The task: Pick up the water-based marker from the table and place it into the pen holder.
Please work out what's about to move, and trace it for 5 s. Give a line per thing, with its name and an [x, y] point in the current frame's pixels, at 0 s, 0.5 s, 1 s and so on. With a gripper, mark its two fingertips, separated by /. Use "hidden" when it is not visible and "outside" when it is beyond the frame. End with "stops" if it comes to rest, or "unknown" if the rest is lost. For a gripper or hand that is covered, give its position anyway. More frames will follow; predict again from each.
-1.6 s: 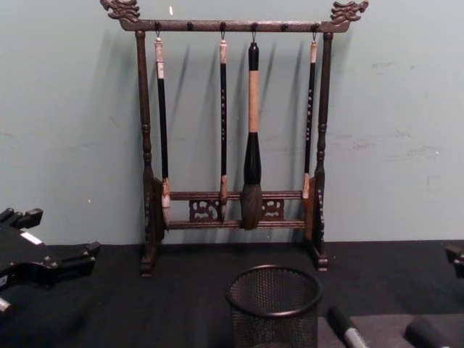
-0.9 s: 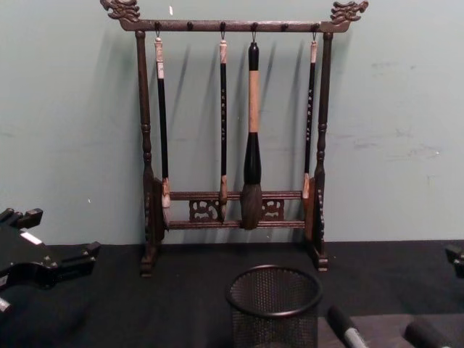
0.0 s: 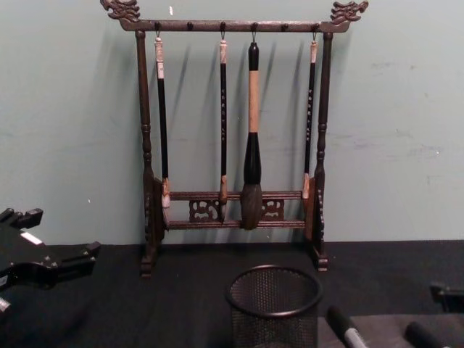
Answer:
black-capped grey marker: [428, 336] [428, 336] [428, 336] [428, 336] [428, 336] [428, 336] [428, 336] [431, 336] [431, 336] [436, 295] [427, 261]
robot's right gripper: [438, 292]/outside [425, 329]/outside [418, 343]/outside outside outside outside outside/[454, 337] [435, 347]/[448, 341] [436, 346]/[449, 340] [434, 288]/[447, 284] [404, 241]/[416, 237]

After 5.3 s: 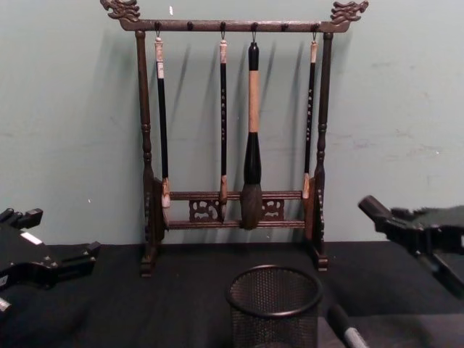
black-capped grey marker: [413, 247] [356, 221] [312, 218] [268, 215] [254, 220] [251, 231] [270, 276] [286, 307] stops
robot's right gripper: [382, 222]/[394, 217] [326, 195]/[338, 191] [270, 183]/[282, 179] [233, 186]/[246, 181] [223, 197]/[235, 192] [224, 197]/[236, 192] [210, 201]/[246, 186] [204, 205]/[254, 184] [218, 202]/[269, 182] [281, 194]/[335, 177] [323, 235]/[379, 222]

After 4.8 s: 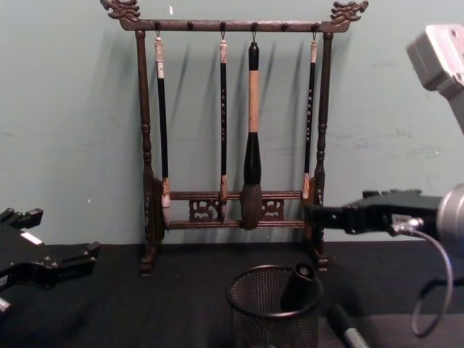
black-capped grey marker: [289, 306] [289, 306] [289, 306] [289, 306] [289, 306] [289, 306] [289, 306] [287, 306] [285, 306] [282, 306] [280, 307]
robot's right gripper: [313, 214]/[368, 199] [328, 278]/[384, 264] [329, 310]/[384, 293] [328, 321]/[382, 305] [325, 325]/[379, 311] [324, 331]/[378, 316] [323, 332]/[376, 316] [323, 332]/[376, 316] [335, 328]/[364, 320] [343, 327]/[356, 323] [344, 326]/[357, 322]

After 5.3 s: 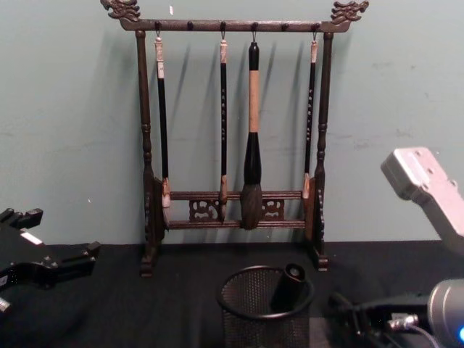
black-capped grey marker: [280, 307] [280, 307] [280, 307] [280, 307] [280, 307] [280, 307] [280, 307] [261, 303] [233, 297] stops
black-capped grey marker: [364, 328] [370, 283] [328, 207] [301, 210] [275, 212] [266, 220] [264, 226] [260, 258] [254, 306] stops
robot's right gripper: [343, 313]/[356, 309] [336, 254]/[349, 252] [296, 179]/[308, 178] [258, 159]/[271, 159] [233, 172]/[246, 172] [227, 183]/[239, 182] [226, 189]/[238, 188] [226, 189]/[238, 188] [207, 190]/[253, 186] [221, 185]/[273, 181] [326, 205]/[382, 197]

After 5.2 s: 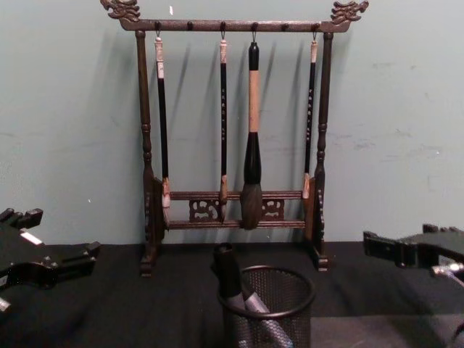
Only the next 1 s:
robot's right gripper: [370, 240]/[427, 232] [376, 248]/[433, 239] [375, 246]/[432, 238]

